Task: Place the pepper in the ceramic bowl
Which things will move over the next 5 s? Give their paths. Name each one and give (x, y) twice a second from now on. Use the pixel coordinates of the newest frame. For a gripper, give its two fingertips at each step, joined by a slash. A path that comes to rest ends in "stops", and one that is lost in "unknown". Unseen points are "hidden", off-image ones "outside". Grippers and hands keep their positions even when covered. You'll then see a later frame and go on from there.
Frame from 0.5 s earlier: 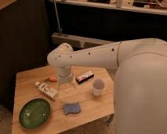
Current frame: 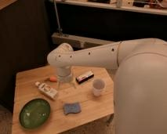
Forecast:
robot's right gripper: (59, 88)/(75, 86) (58, 88)/(75, 86) (58, 88)/(75, 86) (59, 88)/(75, 87) (63, 81)/(78, 78) (64, 74)/(78, 69) (62, 73)/(74, 66) (54, 72)/(62, 64) (53, 73)/(60, 64) (53, 80)/(58, 70) (52, 82)/(56, 72)

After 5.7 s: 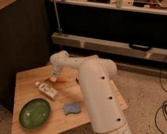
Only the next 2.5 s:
orange carrot-shaped pepper: (56, 80) (54, 76) (47, 76) (42, 85) (42, 95) (41, 106)
robot's right gripper: (53, 79)/(53, 79) (51, 75)/(52, 74) (44, 72)/(45, 71) (35, 89)/(35, 88) (32, 106)/(33, 101) (37, 113)/(36, 100)

